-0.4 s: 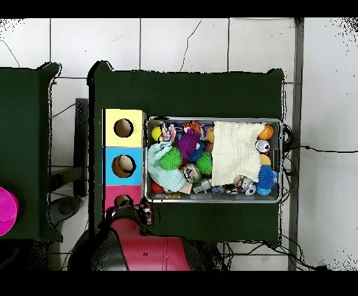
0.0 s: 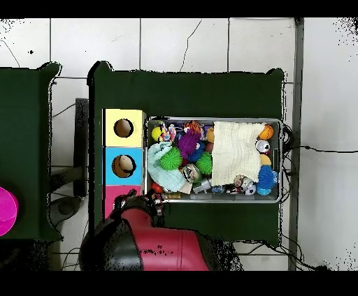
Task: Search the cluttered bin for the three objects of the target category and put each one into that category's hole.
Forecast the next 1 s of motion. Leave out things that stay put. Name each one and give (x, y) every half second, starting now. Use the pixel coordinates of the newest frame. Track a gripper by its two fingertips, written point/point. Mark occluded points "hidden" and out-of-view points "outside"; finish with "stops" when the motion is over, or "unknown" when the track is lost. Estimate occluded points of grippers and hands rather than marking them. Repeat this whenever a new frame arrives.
robot gripper: (138, 197)/(151, 197) (165, 188)/(178, 188) (176, 180)/(190, 180)

